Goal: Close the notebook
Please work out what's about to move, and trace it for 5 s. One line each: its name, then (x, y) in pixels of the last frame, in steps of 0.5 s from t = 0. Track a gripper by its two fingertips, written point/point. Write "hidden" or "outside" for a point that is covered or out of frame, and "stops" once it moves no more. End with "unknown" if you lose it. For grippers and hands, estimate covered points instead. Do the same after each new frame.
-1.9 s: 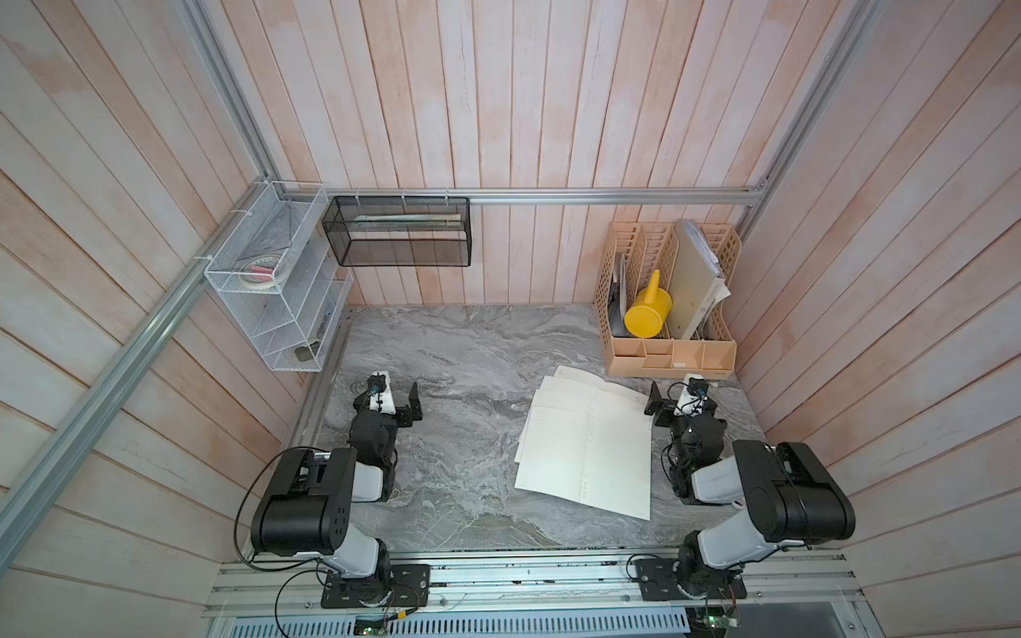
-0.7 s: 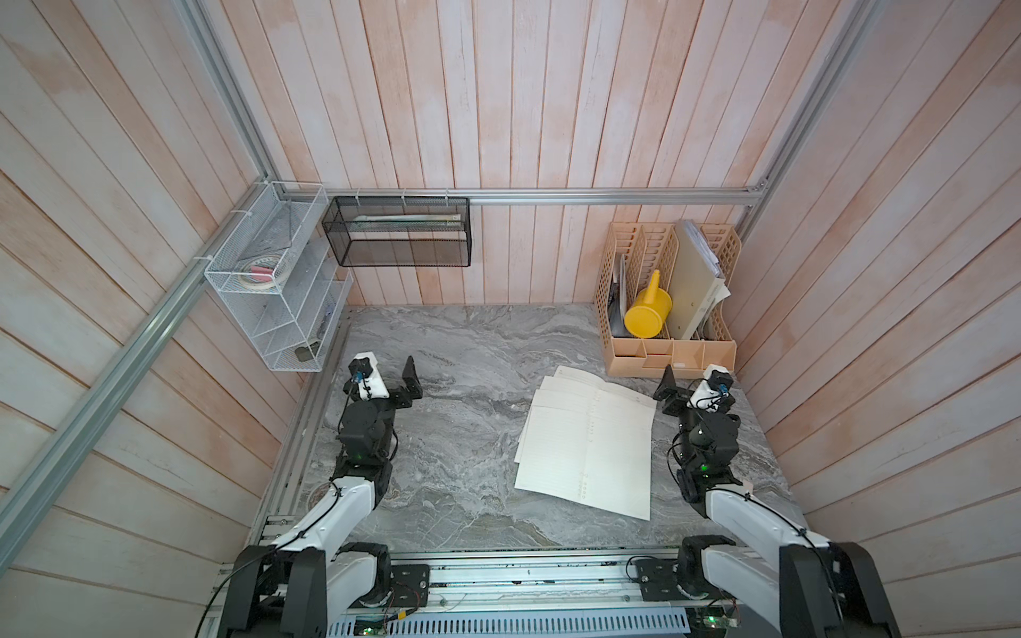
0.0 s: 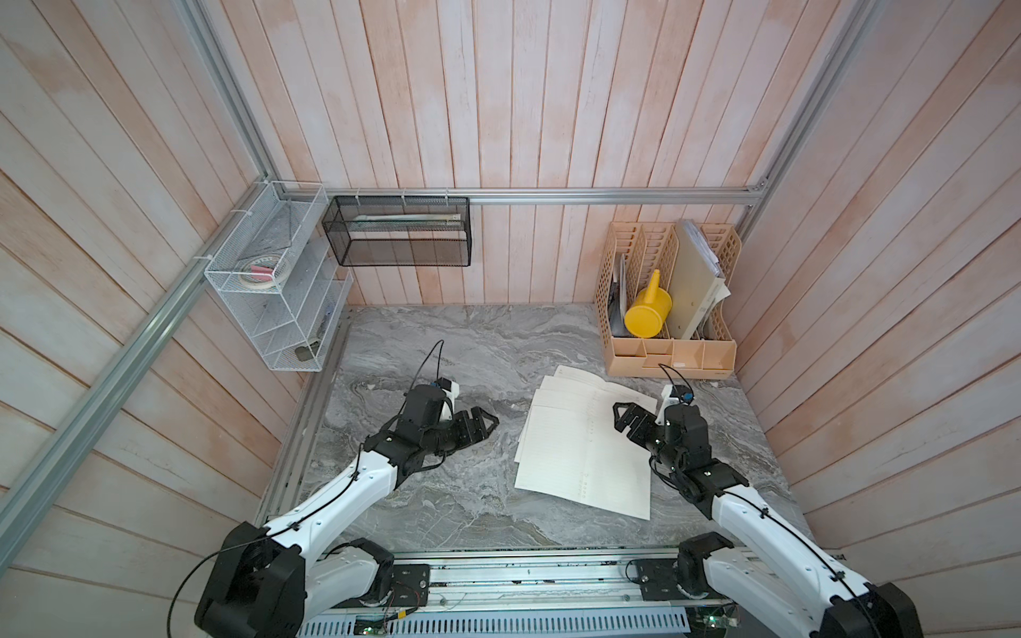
robot's left gripper: (472, 435)/(498, 423) (480, 469)/(506, 455) (491, 476)/(517, 462) (502, 478)/(527, 464) (510, 475)/(535, 462) (521, 477)/(543, 462) (529, 483)/(548, 467) (534, 472)/(552, 458) (540, 466)/(557, 454) (557, 457)/(569, 443) (550, 470)/(565, 456)
robot's right gripper: (615, 405)/(642, 421) (597, 430)/(624, 446) (596, 433)/(623, 451) stops

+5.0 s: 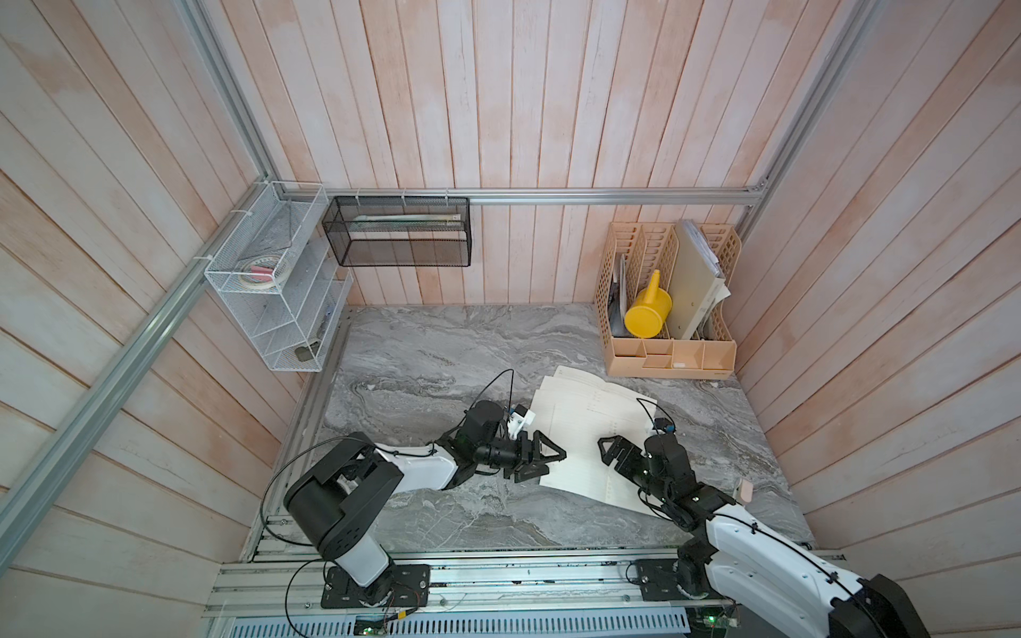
purple notebook: (603, 455) (603, 455) (603, 456) (613, 463) (576, 434) (531, 411) (496, 409) (466, 409) (465, 410) (467, 410) (474, 410)
robot's left gripper: (550, 470)/(565, 456) (530, 488)/(551, 475) (546, 480)/(554, 473) (556, 475)/(556, 474) (537, 428)/(538, 428) (472, 423)/(472, 423) (440, 420)/(441, 420) (426, 422)/(426, 422) (424, 424)/(424, 424) (428, 423)/(435, 420) (445, 409)/(458, 402)
robot's right gripper: (599, 440)/(625, 458) (600, 441)/(625, 459) (600, 441)/(625, 459) (598, 436)/(624, 453) (581, 392)/(608, 406) (544, 375)/(569, 385) (502, 381)/(520, 389) (485, 397)/(502, 404) (478, 409)/(495, 417) stops

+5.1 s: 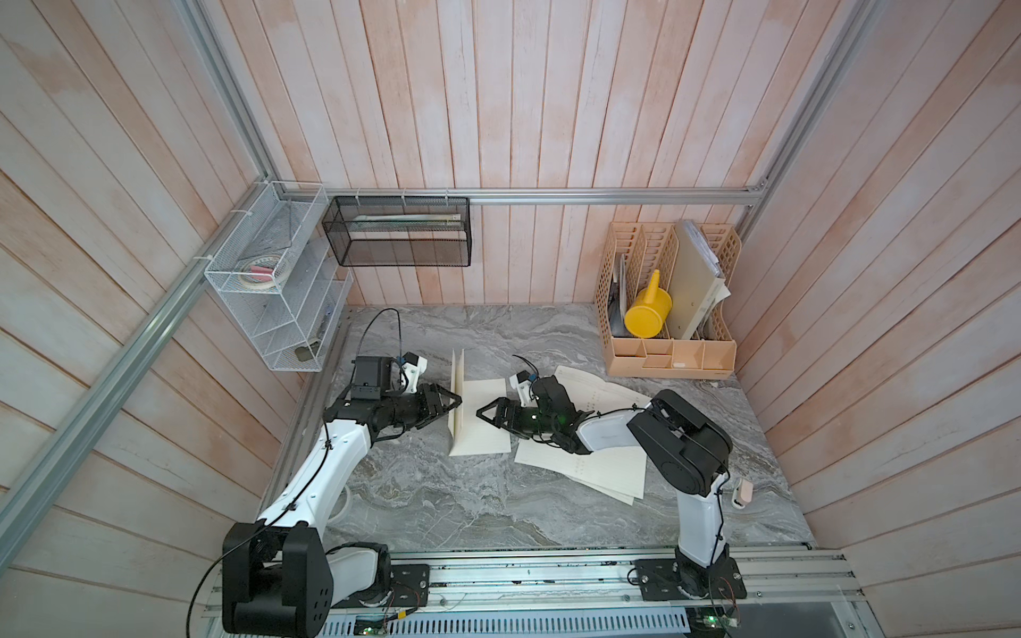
purple notebook: (475, 410) (477, 412) (478, 414) (479, 415) (480, 416) (481, 416) (484, 416) (490, 412) (489, 413) (487, 403) (486, 391)
robot's left gripper: (449, 408)/(461, 401) (458, 401)/(468, 394) (455, 415)/(466, 407) (444, 430)/(457, 419) (444, 433)/(457, 422) (446, 433)/(458, 421) (455, 432)/(464, 422) (461, 425)/(466, 414) (468, 428)/(472, 419) (468, 425)/(469, 424) (463, 401)/(464, 400)
robot's right gripper: (478, 413)/(496, 422) (480, 403)/(499, 411) (485, 391)/(506, 397) (481, 406)/(502, 414) (482, 413)/(504, 421) (482, 414)/(504, 421) (481, 413)/(503, 420) (477, 411)/(497, 418) (476, 411)/(494, 418) (475, 411)/(493, 418) (481, 410)/(502, 417)

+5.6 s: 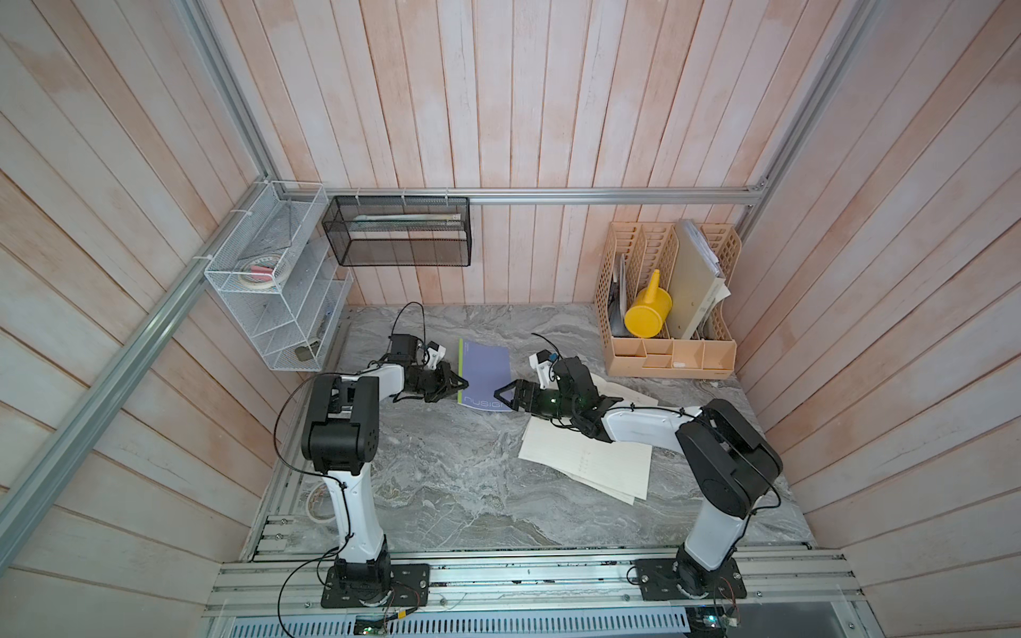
robot's left gripper: (467, 386)/(468, 385) (465, 389)/(466, 388) (450, 392)/(462, 384) (452, 401)/(465, 394) (494, 455)/(504, 447) (508, 467)/(517, 458) (509, 470)/(519, 460) (512, 469)/(520, 460) (516, 463)/(522, 455) stops
robot's right gripper: (495, 394)/(516, 401) (497, 398)/(517, 405) (500, 400)/(520, 407) (543, 398)/(564, 407) (598, 422)/(620, 437) (606, 437)/(628, 453) stops

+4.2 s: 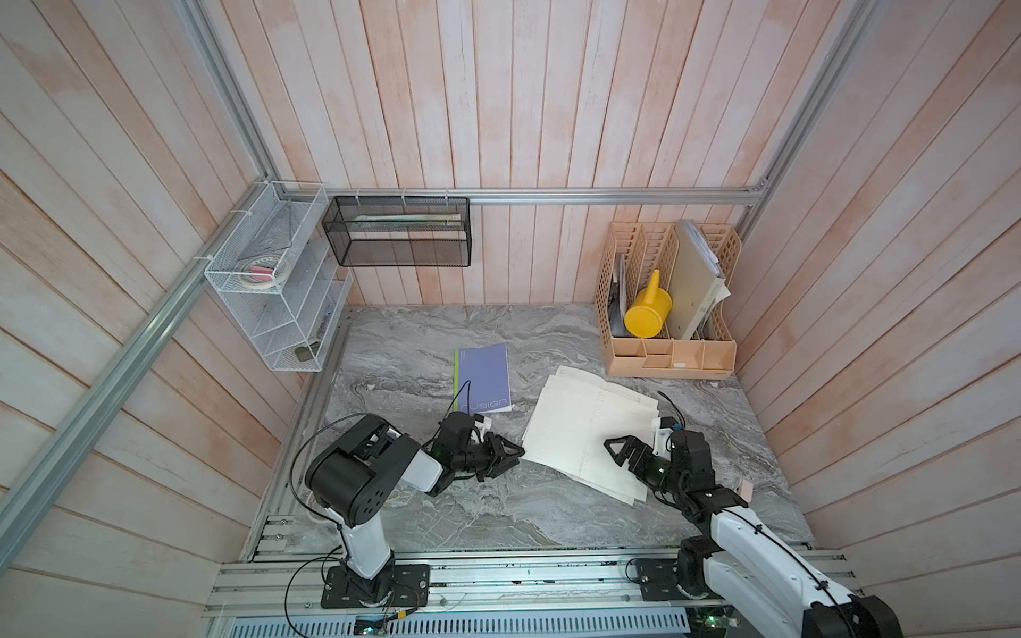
yellow notebook: (587, 435) (587, 435) (587, 435) (587, 436) (582, 443) (571, 454) (552, 463) (527, 466) (508, 467) stops
robot's left gripper: (518, 460)/(524, 452) (521, 458)/(524, 453) (521, 457)/(521, 457) (521, 454)/(521, 454) (520, 449)/(520, 449) (500, 469)/(500, 469) (481, 478)/(481, 478) (458, 489)/(458, 489) (441, 495)/(441, 495) (441, 494)/(441, 494) (460, 483)/(469, 476)
robot's right gripper: (606, 442)/(628, 459) (606, 442)/(627, 459) (605, 442)/(627, 458) (605, 442)/(626, 458) (604, 442)/(625, 459) (590, 444)/(612, 459) (579, 448)/(601, 462) (563, 447)/(584, 458) (530, 441)/(550, 449) (519, 441)/(538, 448) (517, 442)/(537, 449)

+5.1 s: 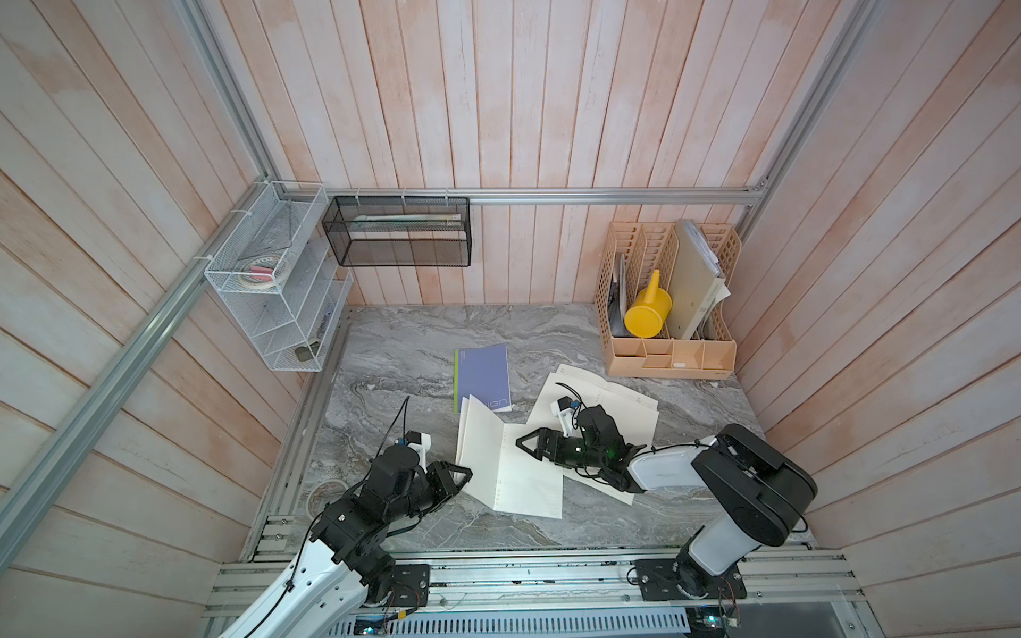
yellow notebook: (509, 461) (514, 461) (518, 461) (525, 462) (529, 469) stops
robot's left gripper: (462, 481)/(471, 474) (475, 471)/(484, 464) (488, 464)/(497, 457) (504, 457)/(514, 450) (522, 455)/(531, 449) (481, 445)/(492, 437) (484, 456)/(494, 448) (488, 459)/(498, 451) (490, 461)/(500, 453) stops
robot's right gripper: (517, 443)/(536, 449) (519, 444)/(539, 450) (527, 433)/(549, 438) (543, 421)/(565, 426) (545, 416)/(566, 422) (535, 424)/(555, 431) (531, 454)/(553, 460) (531, 463)/(554, 470) (535, 477)/(560, 484) (536, 479)/(562, 486) (532, 466)/(557, 472)

